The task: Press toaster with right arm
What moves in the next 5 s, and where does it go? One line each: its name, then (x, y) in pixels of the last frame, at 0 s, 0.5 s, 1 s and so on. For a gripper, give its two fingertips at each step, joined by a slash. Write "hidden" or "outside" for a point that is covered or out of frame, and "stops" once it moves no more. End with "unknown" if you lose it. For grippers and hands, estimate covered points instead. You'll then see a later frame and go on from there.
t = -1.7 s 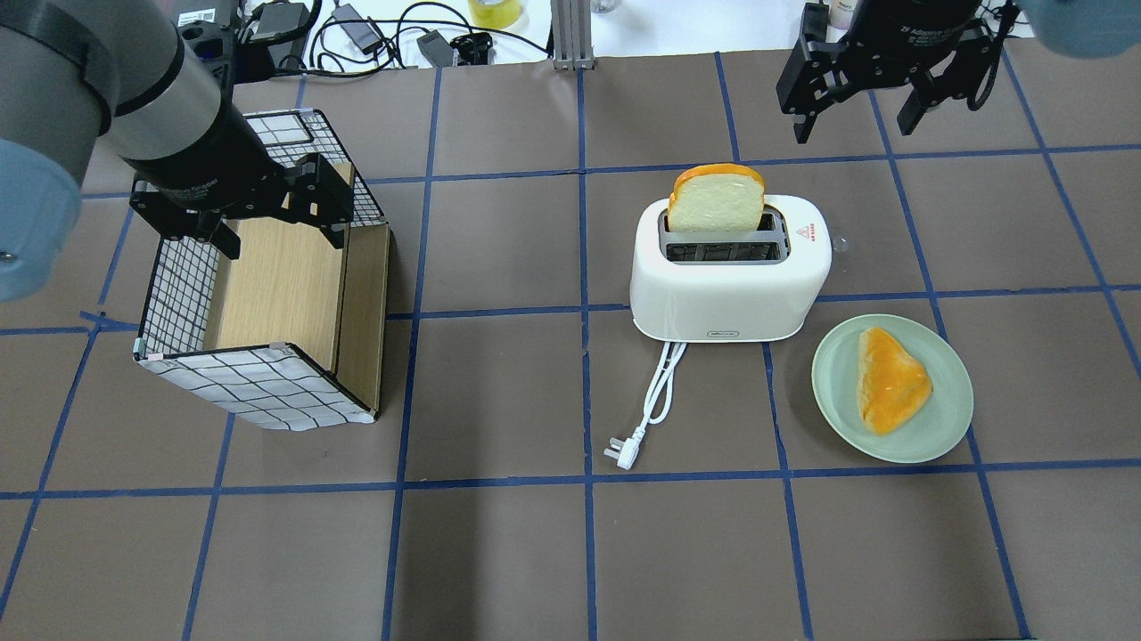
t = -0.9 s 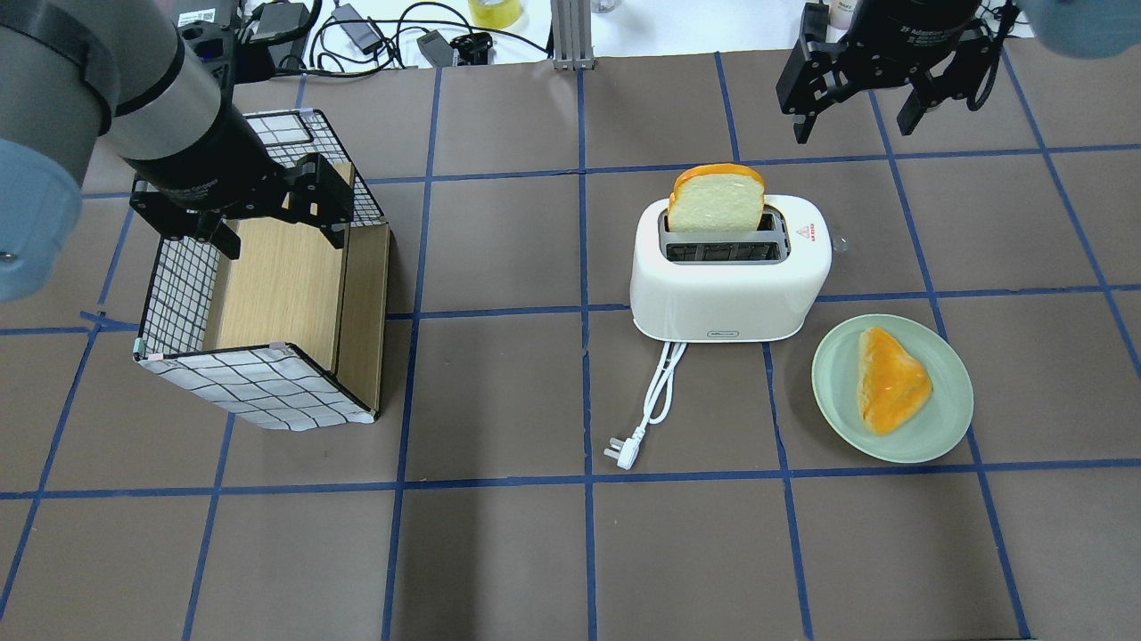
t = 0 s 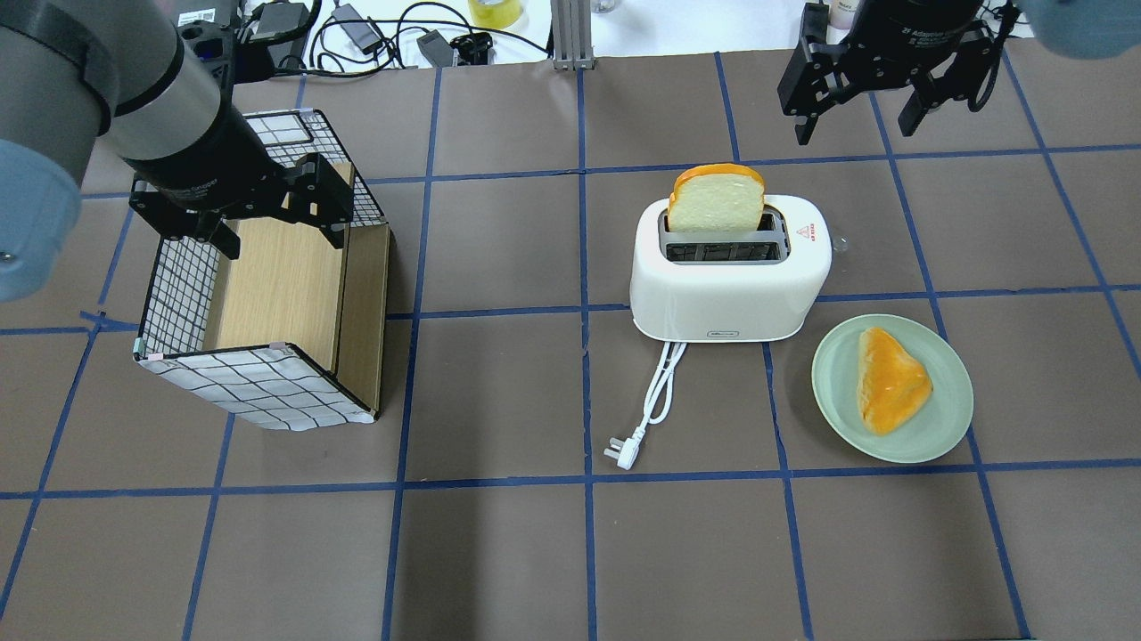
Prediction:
robot's right gripper: (811, 137)/(906, 127) (895, 130)/(957, 120) (934, 162)/(935, 162) (912, 200)/(912, 200) (892, 187)/(892, 187) (875, 209)/(875, 209) (848, 211)/(848, 211) (838, 224)/(839, 224) (836, 233)/(836, 233) (836, 237)/(836, 237) (834, 246)/(834, 247)

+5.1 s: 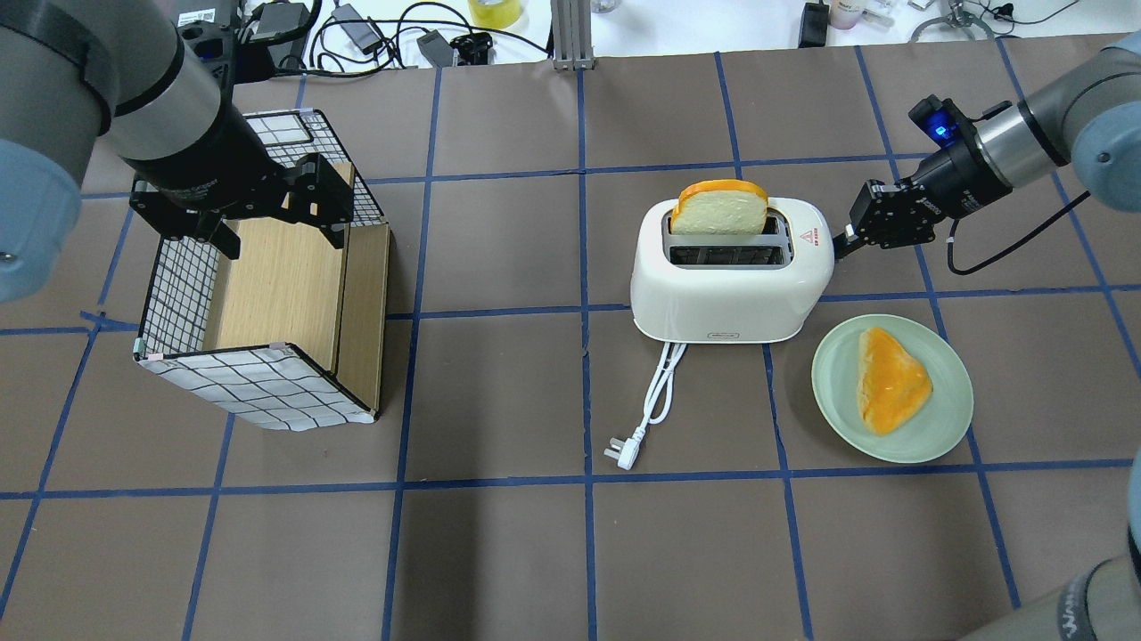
robot's right gripper: (834, 248)/(834, 248) (835, 256)/(835, 256) (837, 267)/(837, 267) (844, 263)/(844, 263) (881, 246)/(881, 246) (940, 204)/(970, 210) (976, 158)/(1065, 168) (912, 131)/(1010, 146) (821, 133)/(918, 143) (796, 141)/(891, 136) (814, 132)/(910, 120)

